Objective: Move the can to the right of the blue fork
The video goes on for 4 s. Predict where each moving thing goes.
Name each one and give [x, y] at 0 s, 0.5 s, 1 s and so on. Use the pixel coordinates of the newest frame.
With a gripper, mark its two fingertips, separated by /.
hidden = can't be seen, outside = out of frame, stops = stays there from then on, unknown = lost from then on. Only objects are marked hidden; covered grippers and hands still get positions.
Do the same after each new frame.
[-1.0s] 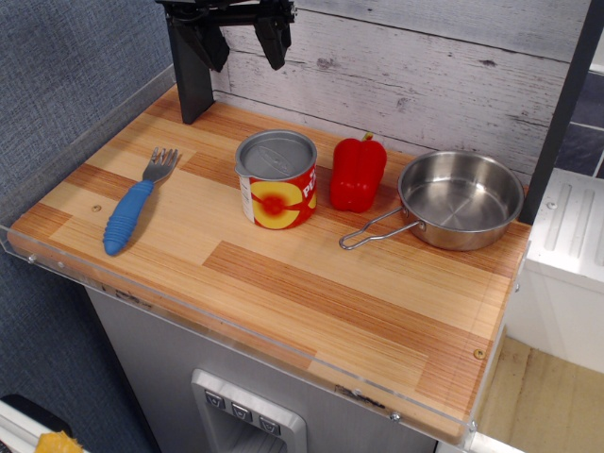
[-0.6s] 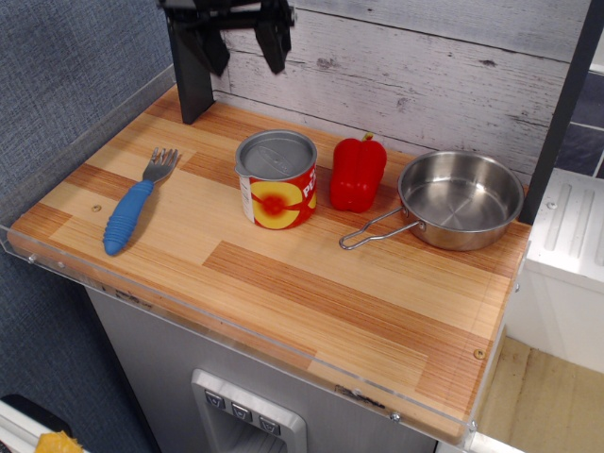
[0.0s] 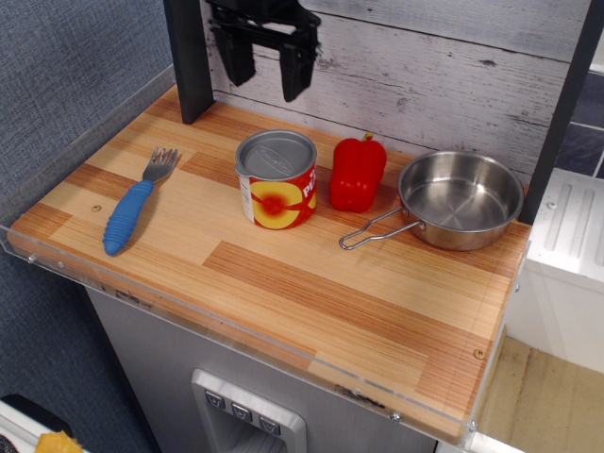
red and yellow peach can: [277, 179] [277, 179] [277, 179] [273, 181] [258, 199] [216, 238] [202, 260] stops
black robot gripper: [241, 83]/[292, 99] [271, 91]/[317, 113] [280, 113]/[323, 139] [280, 138]/[321, 162] [265, 159]/[307, 183] [220, 188]/[267, 213] [201, 201]/[256, 230] [214, 169]/[270, 192] [278, 125]/[329, 152]

